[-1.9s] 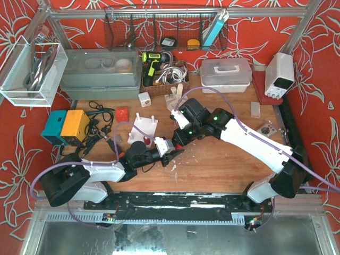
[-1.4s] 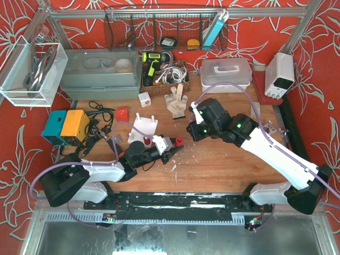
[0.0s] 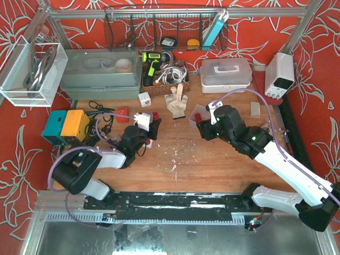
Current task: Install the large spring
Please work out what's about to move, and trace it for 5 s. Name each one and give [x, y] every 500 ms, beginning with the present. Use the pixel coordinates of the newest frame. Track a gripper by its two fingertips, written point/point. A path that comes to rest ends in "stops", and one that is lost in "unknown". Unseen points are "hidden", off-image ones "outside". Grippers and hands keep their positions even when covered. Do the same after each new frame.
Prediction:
red coil spring: [156, 117] [154, 114] [152, 112] [152, 112] [151, 112] [151, 112] [152, 113] [153, 115] [154, 118] stops
robot's left gripper: [155, 117]/[160, 119] [153, 115]/[158, 117] [151, 111]/[156, 112] [152, 112]/[156, 112] [150, 113]/[155, 113] [150, 114]/[155, 114] [150, 114]/[156, 114] [149, 114]/[156, 114] [150, 116]/[158, 117] [149, 101]/[165, 104] [143, 113]/[160, 118]
robot's right gripper: [197, 124]/[211, 119] [205, 124]/[223, 120] [206, 124]/[227, 121] [208, 122]/[228, 120] [209, 122]/[230, 120] [210, 122]/[230, 120] [210, 122]/[230, 120] [210, 122]/[230, 120] [210, 122]/[231, 120] [209, 122]/[229, 120] [201, 114]/[209, 112]

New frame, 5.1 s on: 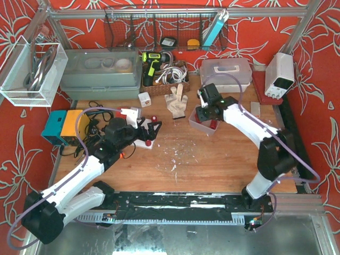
red coil spring: [198, 118] hidden hidden hidden [190, 123] [183, 126] [179, 129] [177, 130] [176, 131] hidden hidden
robot's left gripper: [145, 118]/[161, 123] [146, 121]/[161, 124] [143, 120]/[159, 122] [140, 119]/[156, 119] [154, 117]/[163, 117] [166, 124]/[174, 124] [172, 129]/[178, 129] [174, 128]/[178, 128] [171, 126]/[174, 126] [139, 107]/[144, 107] [135, 106]/[140, 105]
robot's right gripper: [199, 115]/[207, 113] [196, 121]/[203, 118] [196, 122]/[202, 121] [196, 120]/[202, 118] [195, 121]/[200, 118] [180, 133]/[184, 128] [176, 134]/[180, 128] [175, 135]/[179, 129] [174, 136]/[186, 123] [190, 125]/[209, 116] [191, 124]/[211, 116]

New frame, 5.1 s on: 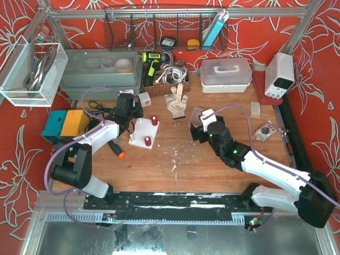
robot's left gripper: [134, 106]/[139, 105] [134, 109]/[139, 108] [135, 108]/[140, 107] [134, 108]/[140, 108] [134, 109]/[140, 108] [134, 111]/[140, 110] [135, 114]/[140, 113] [132, 110]/[147, 108] [143, 124]/[160, 127] [144, 127]/[161, 131] [145, 127]/[161, 132]
robot's right gripper: [191, 124]/[211, 116] [191, 124]/[211, 116] [191, 124]/[210, 116] [191, 124]/[211, 116] [191, 125]/[210, 116] [191, 125]/[210, 117] [191, 125]/[210, 117] [192, 124]/[211, 117] [199, 117]/[209, 116] [204, 120]/[211, 120] [208, 124]/[217, 125]

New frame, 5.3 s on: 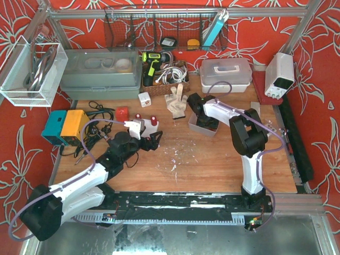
red coil spring: [212, 125] hidden hidden [198, 122] [185, 132] [178, 138] [176, 136] [175, 136] [161, 129] hidden hidden
robot's left gripper: [145, 127]/[162, 132] [145, 127]/[162, 132] [144, 127]/[161, 131] [145, 127]/[162, 130] [160, 123]/[170, 126] [169, 130]/[176, 134] [173, 135]/[179, 138] [174, 135]/[177, 136] [159, 127]/[163, 128] [127, 130]/[132, 129] [126, 132]/[132, 131]
robot's right gripper: [208, 126]/[216, 127] [206, 125]/[212, 126] [206, 123]/[211, 124] [200, 118]/[206, 117] [181, 137]/[186, 132] [173, 140]/[177, 135] [173, 140]/[177, 134] [173, 140]/[177, 135] [173, 137]/[189, 122] [188, 126]/[208, 117] [190, 125]/[210, 117]

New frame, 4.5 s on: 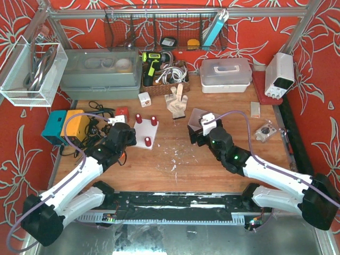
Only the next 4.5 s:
robot's left gripper: [126, 131]/[131, 130] [126, 132]/[132, 131] [126, 133]/[132, 132] [128, 136]/[133, 135] [124, 129]/[138, 125] [114, 113]/[136, 112] [106, 125]/[126, 124] [112, 121]/[132, 123] stops
robot's right gripper: [188, 126]/[208, 117] [190, 125]/[210, 117] [191, 124]/[211, 117] [192, 124]/[212, 117] [195, 123]/[216, 116] [234, 108]/[257, 112] [239, 123]/[259, 124] [236, 125]/[256, 126] stops

